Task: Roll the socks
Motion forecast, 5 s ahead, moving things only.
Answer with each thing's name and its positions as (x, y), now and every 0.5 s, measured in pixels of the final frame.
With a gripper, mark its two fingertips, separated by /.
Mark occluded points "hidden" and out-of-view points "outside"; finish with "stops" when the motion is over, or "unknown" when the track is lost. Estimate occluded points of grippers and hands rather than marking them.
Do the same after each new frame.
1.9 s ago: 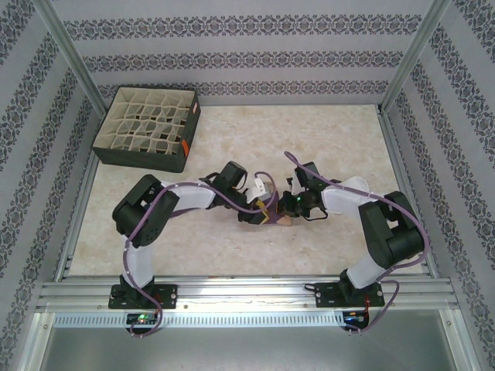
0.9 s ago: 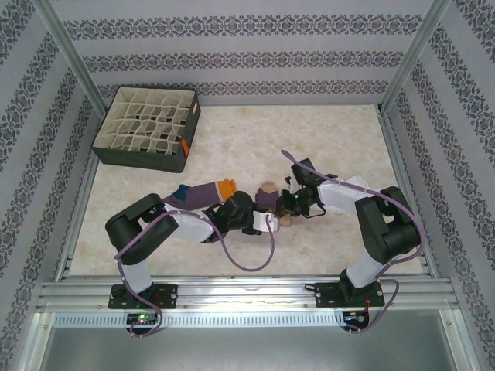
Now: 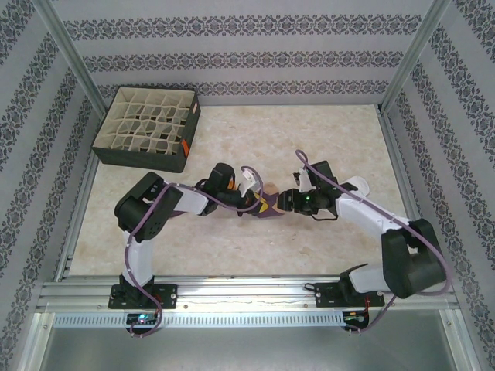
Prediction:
robot's left gripper: (265, 204)/(265, 205) (265, 205)/(266, 205) (256, 203)/(259, 211) (260, 211)/(261, 224) (263, 210)/(262, 219) (267, 215)/(267, 216) (266, 211)/(267, 211) (265, 210)/(266, 211) (262, 216)/(262, 225) (265, 210)/(265, 221) (264, 207)/(265, 222)
robot's right gripper: (278, 205)/(289, 207) (270, 204)/(279, 205) (269, 206)/(271, 206) (268, 208)/(271, 208) (267, 208)/(271, 208) (273, 208)/(286, 210) (275, 208)/(288, 210) (271, 208)/(278, 208) (266, 208)/(273, 209) stops

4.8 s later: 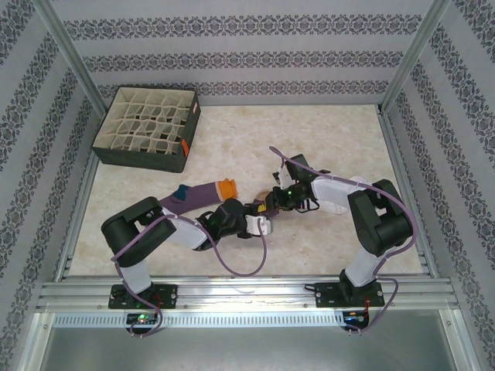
robot's left gripper: (264, 209)/(265, 223) (266, 204)/(267, 218) (267, 206)/(268, 212) (267, 203)/(269, 207) (268, 203)/(270, 205) (262, 200)/(266, 206) (260, 201)/(263, 218) (267, 199)/(269, 212) (266, 200)/(267, 202) stops
robot's right gripper: (267, 207)/(271, 208) (270, 207)/(274, 207) (274, 207)/(285, 209) (285, 203)/(296, 206) (275, 202)/(287, 204) (272, 199)/(279, 201) (272, 199)/(278, 200) (271, 199)/(281, 201) (278, 196)/(294, 202) (272, 195)/(287, 203) (267, 191)/(281, 201)

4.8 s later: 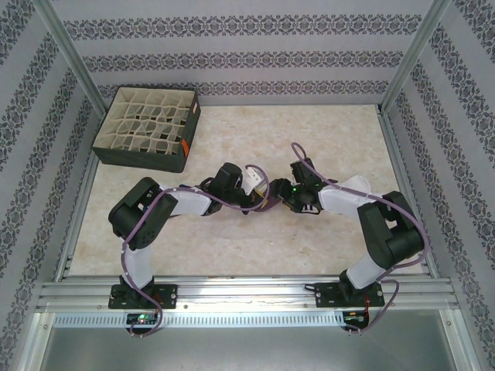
purple sock with tan toe: (269, 199) (267, 200) (267, 192) (269, 171) (275, 159) (280, 155) (281, 150) (283, 146) (280, 144) (273, 147) (266, 148)
black divided organizer box: (147, 128) (147, 128) (147, 128) (147, 128) (156, 130) (181, 134) (212, 136) (243, 139) (259, 140) stops
robot's left gripper: (264, 199)/(265, 200) (265, 202)/(266, 203) (255, 200)/(260, 207) (207, 141)/(218, 146) (184, 142)/(193, 142) (228, 145)/(236, 146) (279, 144)/(289, 147) (258, 129)/(268, 134) (240, 150)/(249, 154) (239, 152)/(248, 154) (235, 151)/(244, 153)
robot's right gripper: (269, 193)/(283, 202) (270, 194)/(279, 202) (265, 191)/(267, 192) (278, 148)/(279, 148) (280, 145)/(282, 146) (289, 146)/(291, 146) (307, 143)/(308, 144) (300, 134)/(301, 134) (279, 125)/(281, 124) (271, 130)/(273, 129) (264, 143)/(273, 137)

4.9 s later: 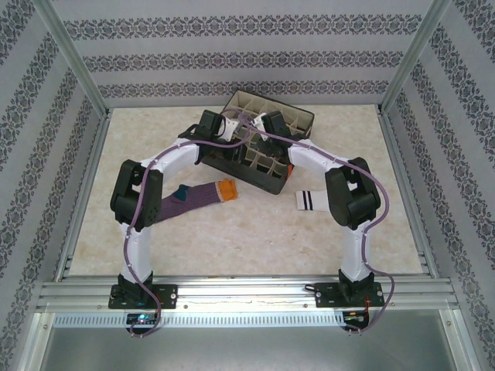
purple sock with tan toe: (267, 148) (266, 149) (267, 149) (269, 147) (274, 139) stops
purple sock with orange cuff: (191, 199) (191, 199) (191, 199) (191, 199) (191, 199) (191, 199) (191, 199) (197, 200) (207, 204) stops
robot's left gripper: (235, 150)/(244, 153) (234, 150)/(243, 152) (233, 150)/(242, 152) (230, 148)/(239, 150) (214, 145)/(225, 148) (166, 190)/(176, 189) (165, 202)/(174, 200) (170, 214)/(178, 210) (180, 195)/(187, 192) (193, 187)/(203, 185) (208, 211)/(217, 217)
robot's right gripper: (267, 141)/(272, 138) (260, 145)/(273, 138) (264, 136)/(273, 135) (269, 144)/(273, 144) (273, 128)/(278, 128) (260, 131)/(267, 131) (200, 177)/(205, 175) (213, 188)/(217, 185) (226, 214)/(230, 210) (222, 224)/(226, 220) (245, 209)/(250, 205)

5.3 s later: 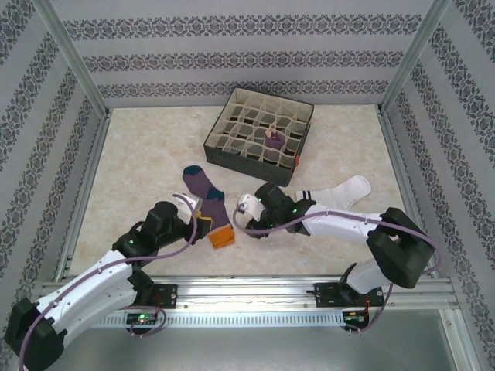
purple sock with orange cuff: (210, 205) (210, 206) (210, 205) (210, 204) (206, 202) (206, 191) (217, 193) (222, 199) (221, 199) (220, 197) (220, 195)
robot's left gripper: (201, 214)/(211, 220) (186, 223)/(197, 225) (184, 225)/(195, 226) (185, 227)/(196, 228) (188, 226)/(199, 228) (201, 220)/(211, 225) (223, 211)/(231, 221) (230, 221)/(236, 231) (234, 229)/(234, 229) (215, 229)/(215, 229) (221, 226)/(221, 226)
robot's right gripper: (246, 227)/(252, 216) (238, 247)/(237, 230) (235, 248)/(232, 232) (234, 249)/(232, 237) (233, 246)/(232, 241) (229, 221)/(229, 221) (248, 218)/(248, 218) (248, 228)/(248, 228) (246, 229)/(246, 229) (236, 223)/(242, 218) (219, 219)/(226, 213)

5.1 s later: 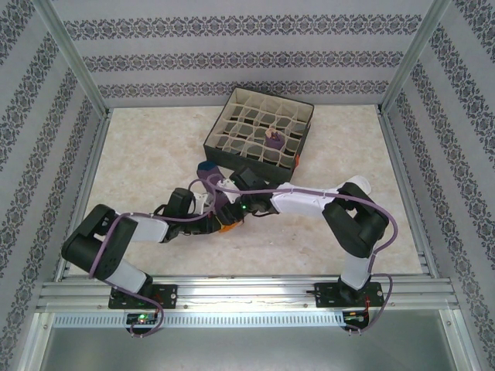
purple sock with orange cuff: (220, 195) (220, 195) (220, 194) (220, 194) (220, 193) (220, 193) (221, 193) (227, 196) (231, 198) (237, 201) (240, 206)
robot's left gripper: (223, 225)/(223, 225) (221, 225)/(221, 225) (220, 225)/(220, 225) (217, 223)/(219, 223) (212, 200)/(218, 205) (232, 227)/(236, 235) (233, 217)/(238, 226) (238, 221)/(242, 231) (243, 225)/(246, 237) (247, 232)/(247, 232) (241, 239)/(241, 239)
robot's right gripper: (220, 218)/(227, 212) (231, 213)/(239, 209) (231, 211)/(241, 207) (229, 215)/(239, 212) (233, 214)/(241, 212) (235, 214)/(243, 212) (238, 215)/(245, 212) (247, 216)/(255, 214) (253, 218)/(258, 217) (257, 222)/(264, 221) (259, 212)/(265, 212)

